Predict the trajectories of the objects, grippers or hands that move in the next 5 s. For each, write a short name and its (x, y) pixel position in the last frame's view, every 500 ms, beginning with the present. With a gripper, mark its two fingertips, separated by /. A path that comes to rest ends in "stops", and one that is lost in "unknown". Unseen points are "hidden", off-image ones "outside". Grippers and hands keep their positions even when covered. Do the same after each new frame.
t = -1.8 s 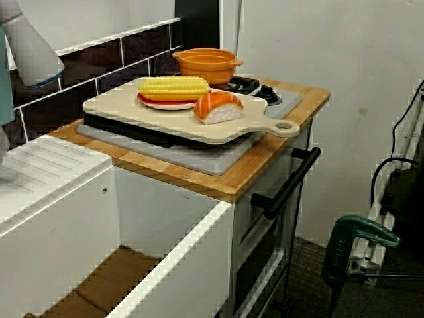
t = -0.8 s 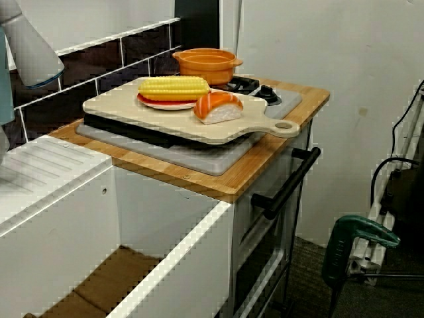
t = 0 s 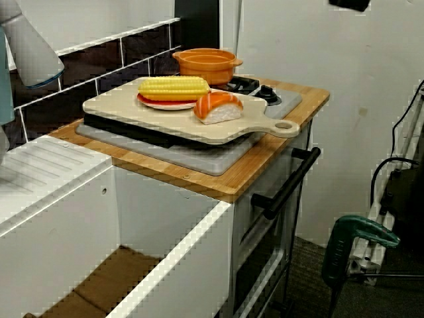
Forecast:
black robot gripper: (352, 9)/(336, 4) (292, 36)/(280, 29) (252, 57)/(242, 50) (243, 70)/(232, 63) (233, 83)/(221, 76) (226, 94)/(213, 88) (226, 101)/(212, 93) (225, 107)/(212, 98) (225, 112)/(212, 102) (226, 115)/(215, 105) (227, 118)/(218, 107)

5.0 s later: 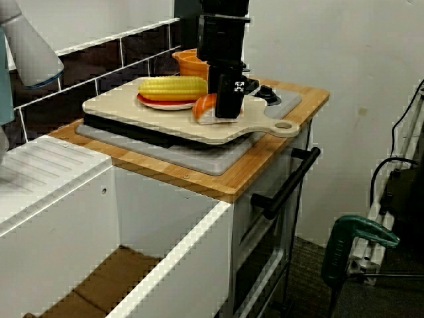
salmon sushi toy: (217, 109) (211, 89) (206, 68) (203, 46) (199, 23) (203, 19) (206, 15) (209, 11) (210, 21) (210, 34) (209, 47)
black robot gripper: (227, 118)/(218, 107) (218, 98)/(213, 89) (211, 77)/(210, 69) (204, 52)/(209, 46) (198, 28)/(209, 23) (201, 24)/(212, 19) (203, 20)/(214, 16) (206, 16)/(217, 13) (206, 26)/(219, 23) (206, 39)/(220, 36) (206, 45)/(221, 42)

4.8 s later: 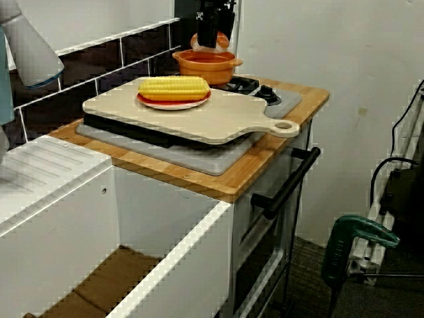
salmon sushi toy: (210, 42) (209, 53) (207, 64) (207, 68) stops
black robot gripper: (206, 47)/(221, 44) (206, 43)/(222, 40) (206, 39)/(224, 37) (201, 39)/(218, 37) (192, 42)/(208, 39) (183, 45)/(197, 42) (177, 51)/(188, 48) (174, 62)/(182, 58) (171, 74)/(176, 69) (172, 82)/(176, 78) (173, 90)/(177, 84)

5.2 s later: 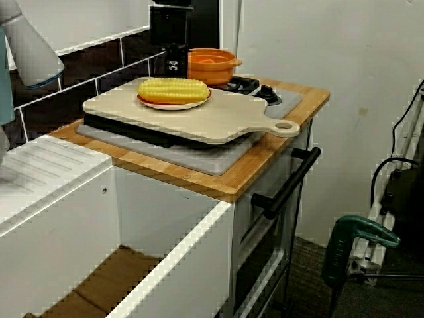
yellow corn cob: (174, 91) (172, 93) (171, 94) (169, 95) (167, 97) (164, 98) stops
red plate: (174, 99) (174, 99) (173, 100) (172, 100) (170, 102) (168, 103) stops
black robot gripper: (174, 93)/(177, 87) (175, 95)/(178, 88) (175, 97)/(178, 90) (176, 99)/(178, 92) (173, 100)/(176, 93) (171, 101)/(174, 93) (170, 100)/(173, 93) (170, 96)/(173, 89) (174, 90)/(180, 83) (181, 82)/(188, 77) (191, 71)/(200, 66)

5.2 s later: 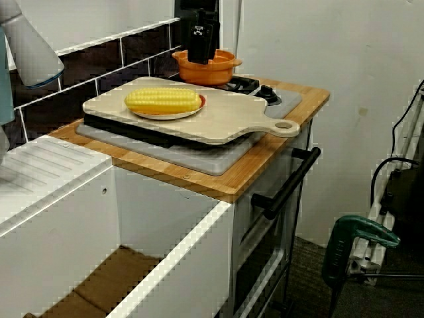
black robot gripper: (197, 63)/(206, 59) (200, 75)/(207, 69) (204, 74)/(209, 67) (204, 60)/(208, 54) (185, 76)/(189, 69) (173, 87)/(177, 79) (166, 93)/(170, 84) (165, 95)/(169, 86) (163, 97)/(169, 87) (164, 99)/(169, 89) (166, 102)/(169, 92)

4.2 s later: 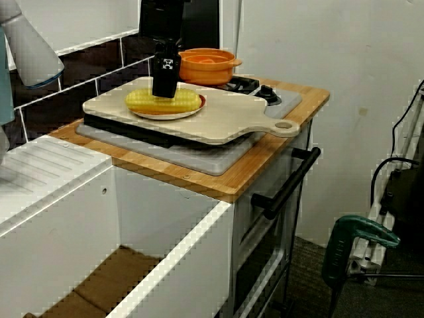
yellow corn cob: (164, 101) (164, 101) (164, 101) (164, 101) (160, 92) (156, 82) (159, 70) (164, 57) (175, 46) (194, 38) (205, 32)
black robot gripper: (163, 97)/(168, 87) (165, 100)/(169, 91) (166, 103)/(169, 94) (168, 106)/(170, 97) (164, 98)/(167, 89) (159, 88)/(163, 79) (161, 75)/(168, 67) (164, 61)/(176, 55) (174, 49)/(188, 45) (192, 40)/(206, 36) (203, 35)/(217, 30)

